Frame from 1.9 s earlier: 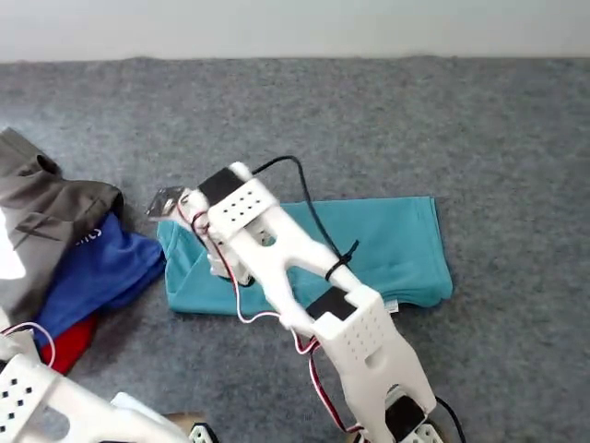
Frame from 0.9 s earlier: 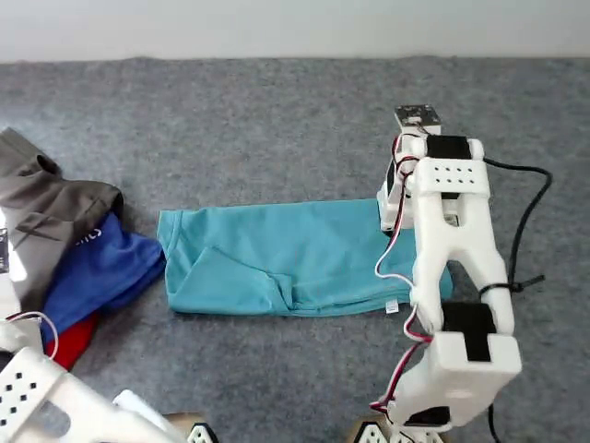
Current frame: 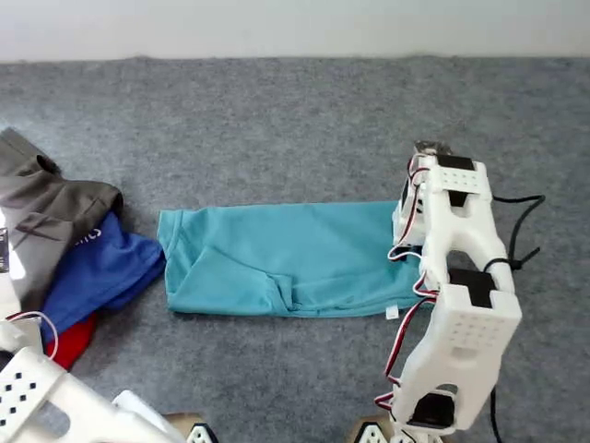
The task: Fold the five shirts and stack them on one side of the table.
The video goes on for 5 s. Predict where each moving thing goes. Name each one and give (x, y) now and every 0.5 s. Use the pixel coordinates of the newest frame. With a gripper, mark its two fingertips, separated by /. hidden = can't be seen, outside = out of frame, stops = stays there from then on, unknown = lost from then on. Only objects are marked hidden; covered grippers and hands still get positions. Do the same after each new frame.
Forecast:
teal shirt: (304, 259) (380, 261) (367, 256) (327, 251) (310, 261) stops
right gripper: (420, 254)/(428, 254) (503, 246)/(511, 247) (466, 221)/(474, 220) (372, 205)/(380, 201) (285, 234)/(291, 230) (253, 218)/(259, 212) (263, 262)/(272, 254) (277, 291)/(288, 281) (292, 268)/(301, 261) (254, 287)/(260, 281) (269, 272)/(275, 266)

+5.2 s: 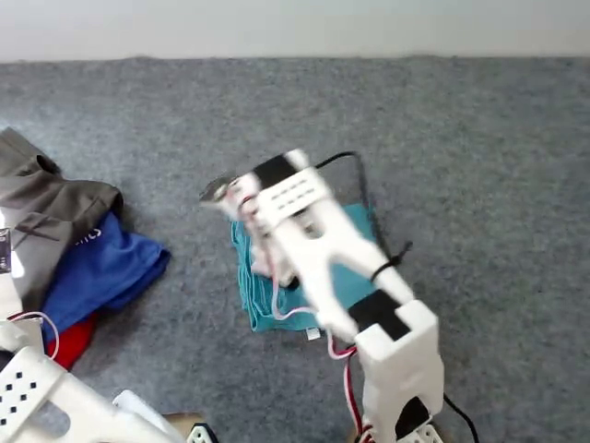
right gripper: (279, 274)/(286, 268) (255, 293)/(262, 286) (253, 296)/(259, 290) (243, 300)/(250, 293) (237, 244)/(247, 235) (238, 230)/(251, 219) (238, 223)/(248, 214) (241, 223)/(248, 217) (240, 212)/(247, 206) (245, 225)/(251, 219) (257, 265)/(265, 258)

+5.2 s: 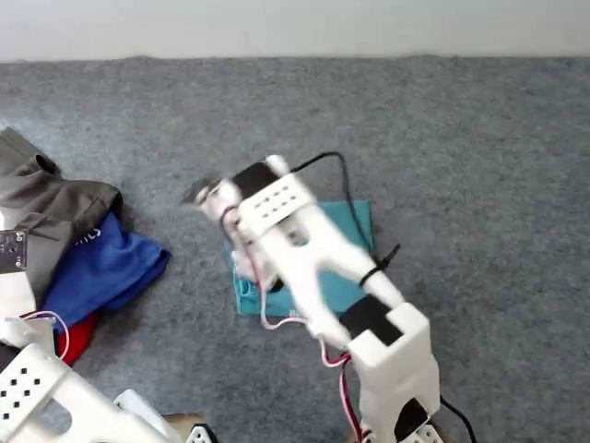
right gripper: (262, 281)/(270, 273) (232, 302)/(240, 294) (254, 288)/(261, 281) (246, 259)/(254, 253) (243, 233)/(251, 226) (236, 212)/(245, 205) (279, 227)/(295, 219) (333, 262)/(357, 254) (324, 278)/(356, 267) (315, 293)/(355, 280) (327, 299)/(348, 290)

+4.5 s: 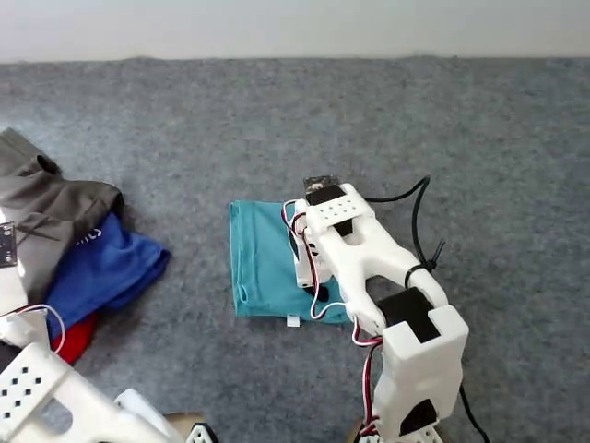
teal shirt: (303, 261) (303, 267) (305, 245) (301, 211) (303, 215) (303, 215) (303, 215) (327, 219) (366, 227) (459, 243) (517, 258)
left gripper: (20, 297)/(9, 299) (22, 295)/(11, 297) (31, 295)/(20, 297) stops
right gripper: (315, 293)/(355, 280) (327, 299)/(348, 290) (342, 260)/(348, 252) (352, 211)/(352, 203) (350, 207)/(363, 188) (340, 209)/(353, 200) (329, 211)/(343, 212) (351, 212)/(363, 216) (395, 212)/(403, 214) (492, 230)/(499, 230) (540, 239)/(551, 240)

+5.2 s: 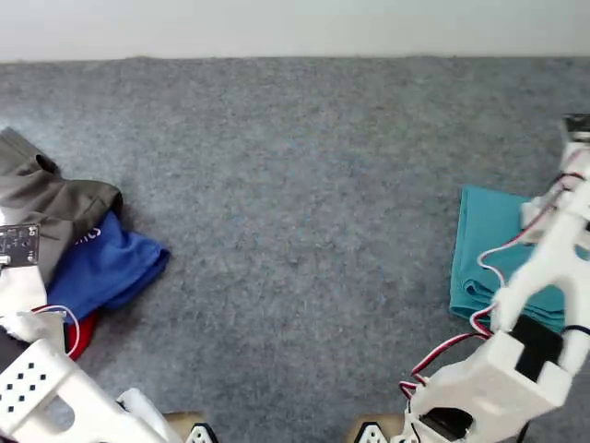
dark gray shirt: (39, 223) (39, 223) (39, 223) (39, 223) (39, 223) (39, 223) (39, 223) (38, 220) (35, 202) (84, 198) (156, 212)
left gripper: (33, 298)/(22, 300) (33, 298)/(22, 300) (33, 298)/(22, 300) (33, 298)/(22, 300) (33, 298)/(22, 300) (31, 295)/(18, 296) (21, 277)/(2, 275) (12, 252)/(0, 245) (9, 227)/(0, 224) (128, 210)/(121, 206) (238, 229)/(232, 224)
right gripper: (537, 234)/(550, 236) (482, 256)/(491, 256) (471, 269)/(480, 269) (476, 278)/(485, 278) (483, 274)/(492, 274) (467, 293)/(476, 293) (462, 283)/(472, 283) (458, 292)/(467, 292) (459, 294)/(469, 294) stops

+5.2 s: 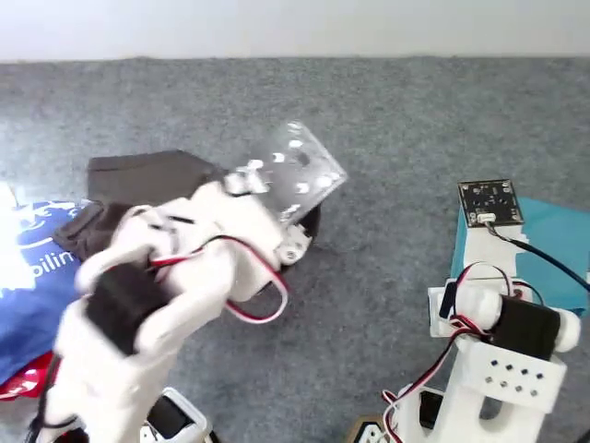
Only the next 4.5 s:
dark gray shirt: (182, 220) (213, 250) (245, 281) (234, 285) (235, 284) (247, 282) (256, 289) stops
left gripper: (258, 246)/(253, 240) (202, 240)/(195, 235) (146, 234)/(138, 230) (87, 245)/(79, 243) (94, 230)/(86, 228) (152, 226)/(137, 219) (199, 242)/(171, 225) (87, 254)/(58, 253) (51, 261)/(25, 265) (53, 265)/(28, 269)
right gripper: (461, 298)/(470, 298) (438, 304)/(448, 302) (415, 309)/(425, 306) (373, 307)/(382, 302) (372, 309)/(381, 303) (406, 299)/(415, 295) (432, 293)/(443, 290) (362, 284)/(379, 276) (316, 292)/(339, 278) (304, 291)/(317, 283)

